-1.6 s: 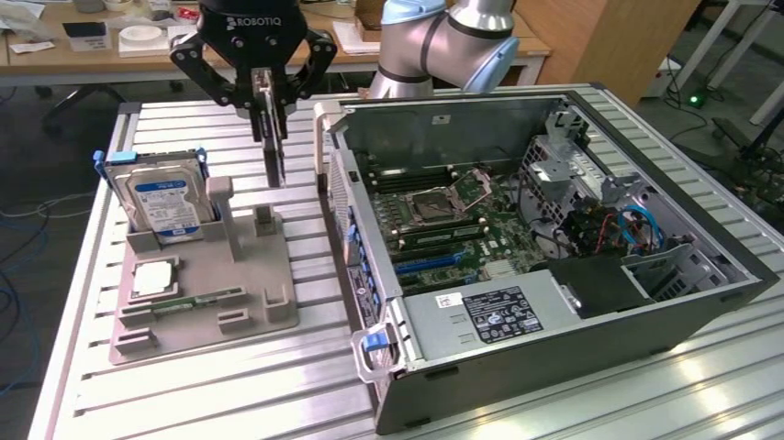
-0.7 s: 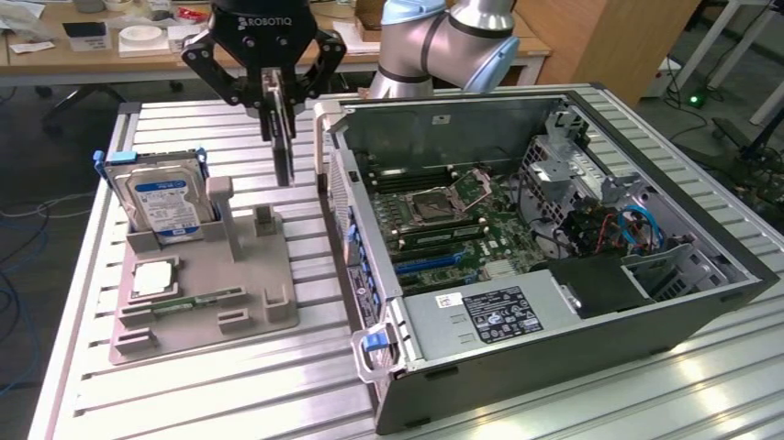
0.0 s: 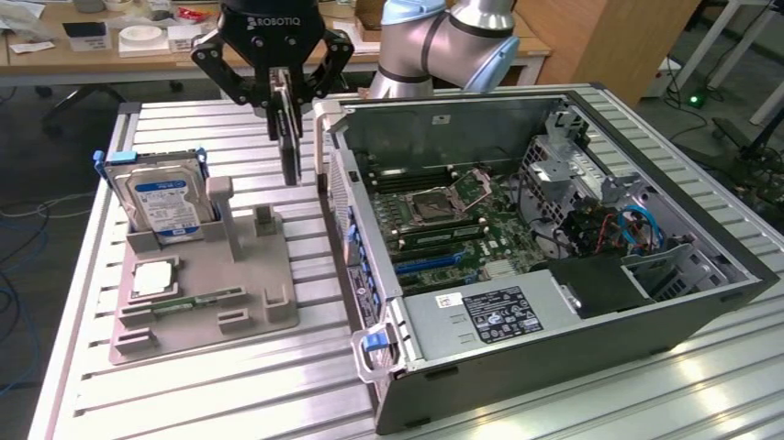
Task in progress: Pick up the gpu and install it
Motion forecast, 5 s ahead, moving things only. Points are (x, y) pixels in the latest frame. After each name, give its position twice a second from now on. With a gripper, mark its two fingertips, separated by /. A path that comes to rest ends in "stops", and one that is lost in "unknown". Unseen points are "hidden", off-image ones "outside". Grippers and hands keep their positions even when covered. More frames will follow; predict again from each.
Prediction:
graphics card: (288, 127) (293, 126) (299, 126) (305, 125) (311, 125) (317, 125) (325, 124) (332, 124) (341, 123) (350, 122) (360, 121)
gripper: (295, 135)/(276, 137) (300, 135)/(282, 136) (305, 134)/(287, 136) (311, 134)/(293, 135) (316, 133)/(298, 135) (321, 133)/(304, 135) (326, 133)/(308, 134) (335, 132)/(317, 134) (344, 131)/(327, 133) (353, 131)/(336, 132) (361, 130)/(344, 132)

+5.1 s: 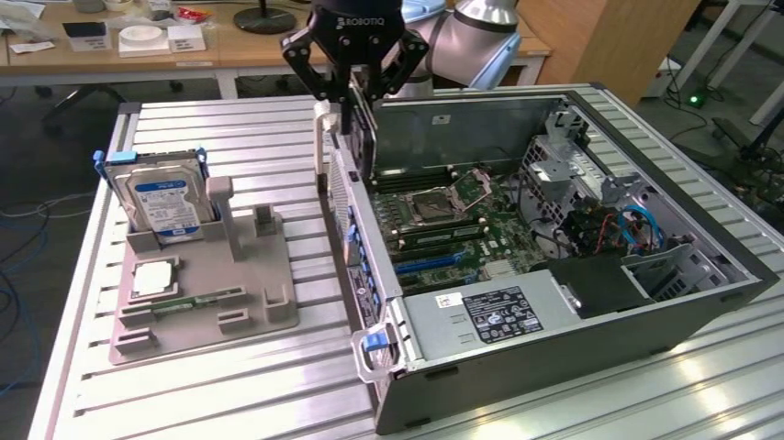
graphics card: (361, 121) (369, 120) (377, 119) (385, 119) (393, 118) (401, 117) (409, 117) (417, 116) (424, 115) (432, 115) (440, 114)
gripper: (362, 130)/(345, 131) (370, 129)/(353, 131) (378, 129)/(361, 130) (386, 128)/(369, 130) (393, 127)/(377, 129) (401, 127)/(386, 128) (409, 126)/(393, 128) (417, 126)/(401, 127) (424, 125)/(409, 127) (432, 124)/(417, 126) (439, 124)/(424, 125)

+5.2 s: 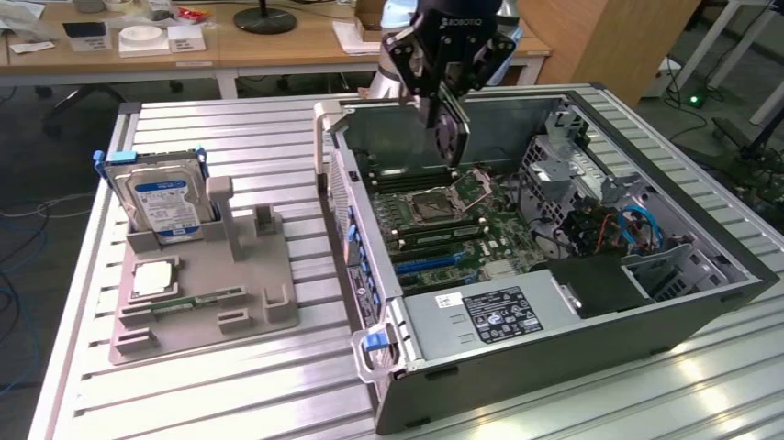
graphics card: (443, 114) (451, 113) (459, 112) (468, 112) (476, 111) (484, 110) stops
gripper: (442, 124)/(427, 125) (450, 123)/(435, 124) (458, 122)/(444, 124) (468, 122)/(454, 123) (477, 121)/(463, 122) (486, 120)/(472, 121) stops

